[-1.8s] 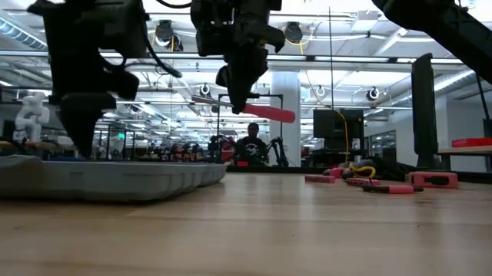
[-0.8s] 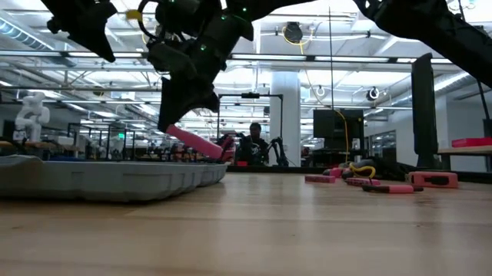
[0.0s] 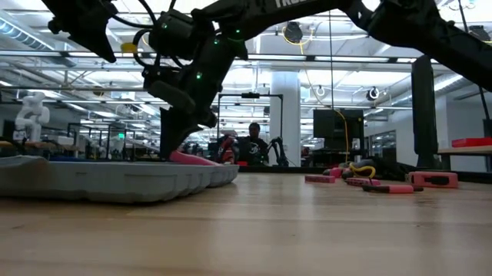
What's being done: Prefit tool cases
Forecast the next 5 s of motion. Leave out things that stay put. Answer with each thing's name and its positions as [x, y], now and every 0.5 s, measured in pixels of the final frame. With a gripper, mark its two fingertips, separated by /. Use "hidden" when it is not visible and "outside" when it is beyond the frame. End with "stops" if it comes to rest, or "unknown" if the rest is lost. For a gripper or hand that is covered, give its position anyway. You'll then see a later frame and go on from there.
robot's left gripper: [114, 61]/[114, 61] [113, 62]/[114, 62] [113, 62]/[114, 62] [114, 62]/[114, 62] [114, 62]/[115, 62] [114, 62]/[115, 62] [110, 72]/[110, 73] [109, 73]/[109, 73] [113, 63]/[113, 63] [120, 58]/[120, 58] [123, 58]/[123, 58]
robot's right gripper: [162, 154]/[163, 154] [164, 156]/[167, 156] [166, 165]/[166, 165] [167, 160]/[167, 160] [152, 161]/[152, 161] [176, 139]/[176, 139] [187, 163]/[187, 163] [241, 132]/[241, 132] [332, 113]/[332, 113] [315, 153]/[321, 156] [308, 191]/[313, 190]

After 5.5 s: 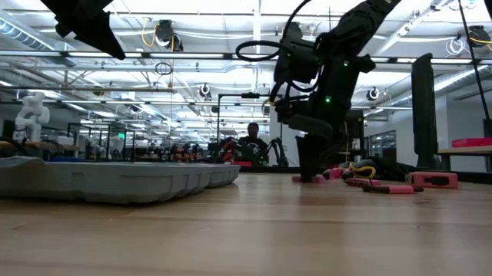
pink bit holder: [308, 179] [271, 147] [221, 157] [215, 160] [215, 160] [213, 163] stops
robot's right gripper: [303, 184]/[306, 183] [266, 147]/[269, 148] [217, 152]/[219, 153] [209, 160]/[212, 161] [211, 161]/[213, 161] [207, 160]/[210, 160] [201, 159]/[201, 159] [201, 156]/[201, 156] [202, 169]/[202, 169] [202, 188]/[202, 188] [197, 153]/[197, 153]

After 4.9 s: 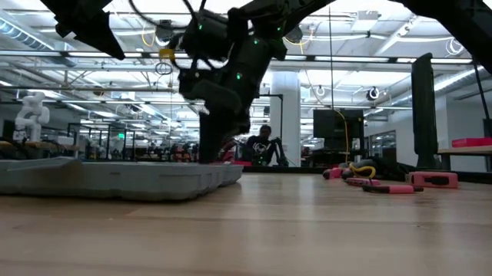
robot's right gripper: [200, 163]/[200, 163] [206, 164]/[206, 164] [208, 177]/[208, 177] [210, 173]/[210, 173] [198, 157]/[198, 157] [197, 167]/[197, 167] [194, 158]/[194, 158] [207, 163]/[207, 163] [216, 171]/[216, 171] [213, 156]/[213, 156] [210, 167]/[210, 167]

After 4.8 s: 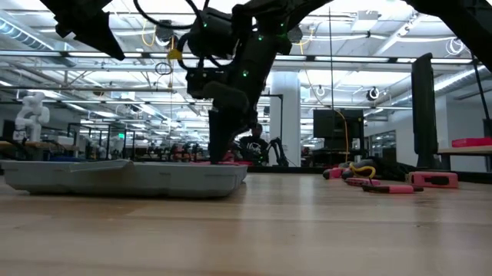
gray plastic tool case: [124, 179] [125, 179] [129, 179] [125, 179] [123, 179] [122, 179] [121, 179] [120, 179] [120, 179] [126, 179] [135, 179]
robot's left gripper: [123, 58]/[123, 58] [123, 59]/[123, 59] [123, 61]/[123, 61] [123, 61]/[123, 61] [123, 62]/[123, 61] [123, 61]/[124, 61] [123, 62]/[123, 62] [123, 62]/[123, 62] [154, 96]/[154, 96] [181, 155]/[181, 155] [196, 175]/[196, 175]
robot's right gripper: [212, 160]/[212, 160] [206, 160]/[206, 160] [208, 163]/[208, 163] [218, 164]/[218, 164] [222, 184]/[222, 184] [217, 159]/[217, 159] [224, 172]/[224, 172] [223, 195]/[223, 195] [222, 160]/[222, 160] [273, 149]/[273, 149] [229, 148]/[229, 148]

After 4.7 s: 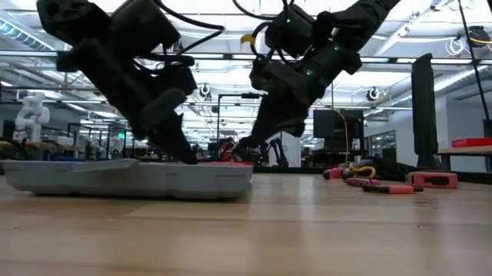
gray plastic tool case: [128, 179] [140, 179] [139, 179] [138, 179] [138, 179] [140, 179] stops
robot's left gripper: [194, 167]/[194, 167] [194, 177]/[194, 177] [195, 177]/[195, 177] [195, 177]/[195, 177] [190, 183]/[189, 183] stops
robot's right gripper: [247, 144]/[247, 144] [230, 164]/[230, 164] [240, 185]/[240, 185] [241, 195]/[241, 195] [225, 158]/[225, 158] [217, 149]/[217, 149] [217, 143]/[217, 143] [229, 143]/[229, 143] [240, 145]/[240, 145] [240, 167]/[240, 167] [243, 169]/[243, 169]

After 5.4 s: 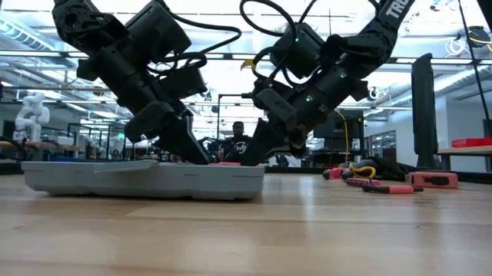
gray plastic tool case: [143, 179] [141, 179] [139, 179] [136, 179] [133, 179] stops
pink bit holder: [232, 165] [226, 165] [221, 165] [216, 165] [212, 164] stops
pink bit holder: [363, 182] [363, 182] [363, 182] [361, 182] [360, 182] [346, 176] [312, 158] [279, 141] [223, 143] [196, 138] [206, 136]
robot's left gripper: [193, 182]/[193, 182] [194, 181]/[194, 181] [192, 160]/[192, 160] [208, 86]/[208, 86] [204, 87]/[204, 87] [203, 88]/[203, 88] [203, 88]/[203, 88] [198, 60]/[198, 60] [138, 71]/[138, 71] [129, 81]/[129, 81] [87, 133]/[87, 133]
robot's right gripper: [248, 178]/[248, 178] [250, 181]/[250, 181] [248, 136]/[248, 136] [339, 157]/[340, 157] [354, 170]/[361, 172] [360, 207]/[365, 204] [343, 191]/[344, 190] [282, 141]/[281, 141] [222, 146]/[221, 145] [192, 135]/[191, 134] [207, 139]/[206, 139]

